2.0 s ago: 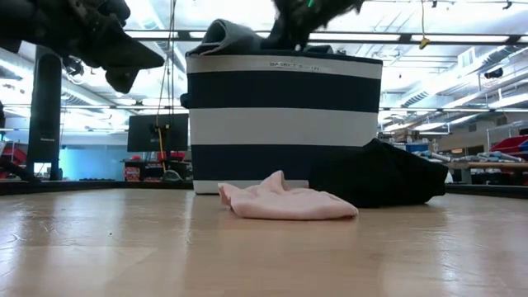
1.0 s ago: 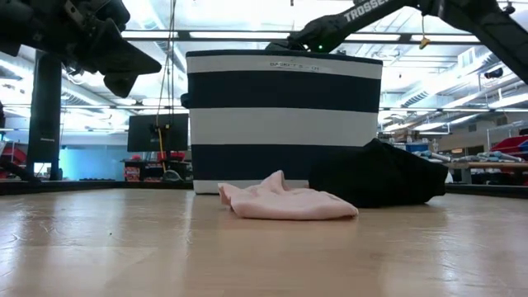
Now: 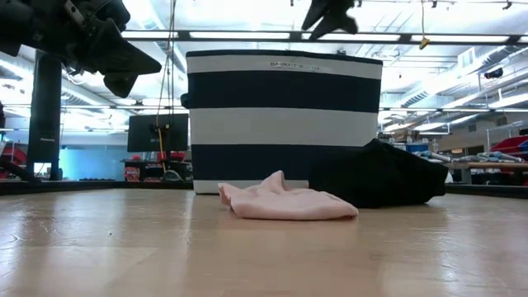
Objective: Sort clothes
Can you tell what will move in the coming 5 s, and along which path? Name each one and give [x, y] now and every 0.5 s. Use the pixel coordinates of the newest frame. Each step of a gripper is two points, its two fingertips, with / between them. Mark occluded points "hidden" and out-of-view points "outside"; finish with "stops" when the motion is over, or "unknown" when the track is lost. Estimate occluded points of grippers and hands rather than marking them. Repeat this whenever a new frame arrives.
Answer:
black garment: [376, 177] [376, 177] [375, 177] [374, 177] [373, 177] [358, 151] [320, 82] [300, 19] [307, 26] hidden hidden
pink garment with white tag: hidden hidden hidden hidden hidden [334, 186] [342, 187] [348, 188] stops
right gripper: [303, 29]/[311, 40] [336, 24]/[345, 35] [347, 53]/[356, 62] [345, 105]/[352, 111] [342, 156]/[349, 159] [336, 73]/[342, 75] outside outside outside [299, 50]/[304, 51] [296, 77]/[304, 81]

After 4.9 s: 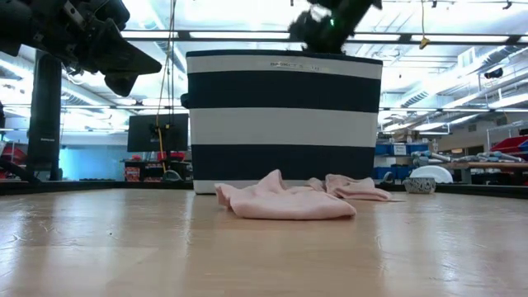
pink garment with white tag: [348, 188] [348, 188] [348, 188] [348, 188] [348, 188] [348, 188] [348, 188] [348, 188] [339, 179] [315, 157] [297, 117]
right gripper: [296, 78]/[303, 81] [294, 73]/[307, 81] [312, 32]/[320, 42] [349, 12]/[354, 24] [365, 64]/[372, 73] [374, 131]/[385, 137] [372, 151]/[384, 158] [364, 172]/[376, 175] [345, 178]/[355, 176] [316, 137]/[322, 138] outside

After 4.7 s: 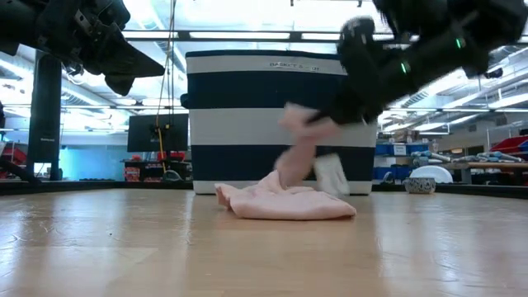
pink garment with white tag: [305, 148] [292, 97] [278, 45] [280, 21] [300, 49] [310, 66] hidden hidden hidden hidden hidden
left gripper: [164, 69]/[163, 73] [164, 69]/[163, 73] [164, 69]/[163, 73] [164, 69]/[163, 73] [164, 69]/[163, 73] [164, 69]/[163, 73] [164, 69]/[163, 73] [164, 69]/[163, 73] [164, 69]/[163, 73] [159, 74]/[158, 77] [154, 78]/[153, 82]
right gripper: [304, 121]/[309, 123] outside outside outside [299, 15]/[304, 15] [306, 38]/[313, 40] [304, 40]/[314, 45] [282, 45]/[290, 54] [285, 60]/[285, 58] [298, 85]/[299, 85] [311, 109]/[313, 112]

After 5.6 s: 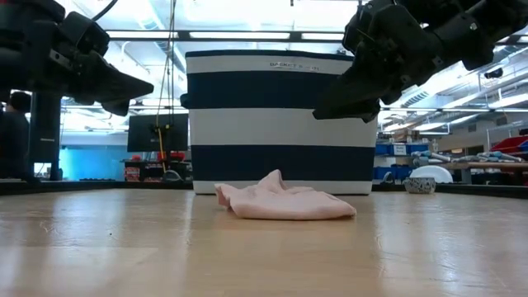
pink garment: [281, 201] [281, 201] [241, 197] [185, 151] [213, 51] [251, 29] [266, 64] hidden hidden hidden hidden
left gripper: [153, 87]/[152, 91] [147, 77]/[145, 80] [147, 77]/[145, 80] [148, 77]/[146, 81] [148, 76]/[146, 79] [148, 76]/[146, 79] [148, 76]/[146, 79] [148, 76]/[146, 79] [147, 73]/[146, 76] [146, 60]/[144, 64] [145, 58]/[144, 61]
right gripper: [313, 113]/[316, 117] [283, 160]/[290, 164] [226, 186]/[231, 186] [184, 116]/[188, 118] [213, 9]/[217, 11] [255, 8]/[260, 9] [272, 45]/[277, 48] [281, 68]/[287, 72] [284, 78]/[295, 85] [283, 77]/[295, 84] [280, 73]/[292, 81]

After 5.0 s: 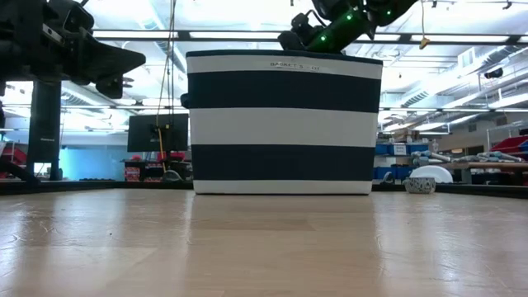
left gripper: [145, 58]/[144, 61] [148, 61]/[147, 64] [141, 68]/[139, 72] [137, 72]/[136, 75] [134, 75]/[133, 78] [132, 74]/[131, 78] [133, 70]/[132, 73] [134, 66]/[132, 69] stops
right gripper: [280, 73]/[292, 81] [280, 73]/[292, 80] [283, 74]/[295, 82] [287, 59]/[299, 66] [291, 43]/[303, 51] [311, 39]/[320, 49] [338, 58]/[345, 65] [366, 78]/[370, 82] [389, 93]/[392, 96] [403, 99]/[405, 102] [406, 118]/[408, 122]

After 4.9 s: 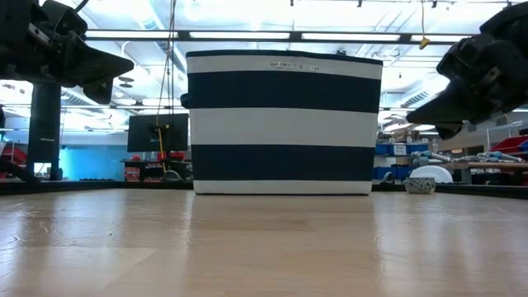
right gripper: [406, 117]/[408, 120] [404, 123]/[407, 126] [403, 129]/[405, 131] stops

